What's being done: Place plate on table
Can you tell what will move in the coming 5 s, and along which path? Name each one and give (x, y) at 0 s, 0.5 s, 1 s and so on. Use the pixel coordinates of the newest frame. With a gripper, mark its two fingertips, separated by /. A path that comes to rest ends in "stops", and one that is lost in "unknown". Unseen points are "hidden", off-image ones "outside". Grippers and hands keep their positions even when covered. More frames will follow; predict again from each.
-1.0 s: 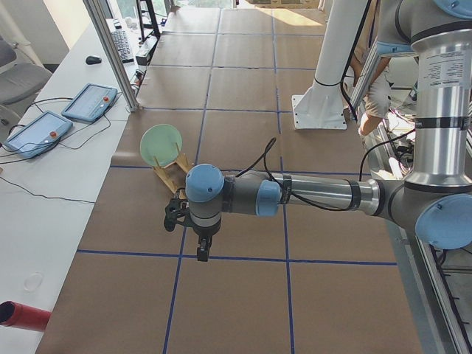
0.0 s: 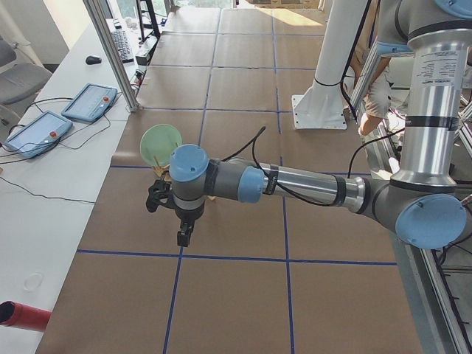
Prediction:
light green plate: (161, 145) (161, 145) (161, 145) (160, 144) (157, 141) (154, 137) (154, 129) (159, 108) (185, 111) (223, 127) (235, 133)
black robot gripper: (182, 246)/(185, 241) (138, 210)/(142, 205) (146, 174)/(149, 169) (156, 145)/(158, 141) (155, 137)/(158, 133) (155, 129)/(158, 126) (155, 117)/(158, 114) (157, 94)/(160, 91) (181, 97)/(183, 94) (218, 115)/(219, 112) (215, 121)/(216, 118)

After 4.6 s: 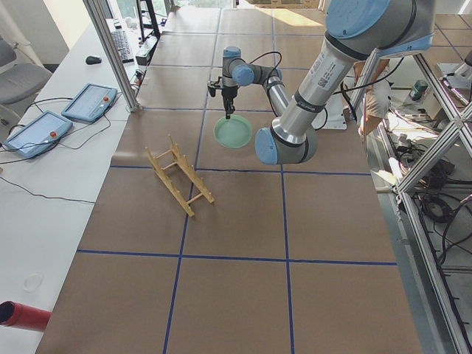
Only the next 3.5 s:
black robot gripper: (228, 119)/(229, 117) (210, 121)/(211, 118) (193, 123)/(194, 120) (164, 166)/(169, 165) (137, 233)/(147, 235) (159, 255)/(166, 254) (174, 271)/(180, 267) (173, 268)/(179, 265)

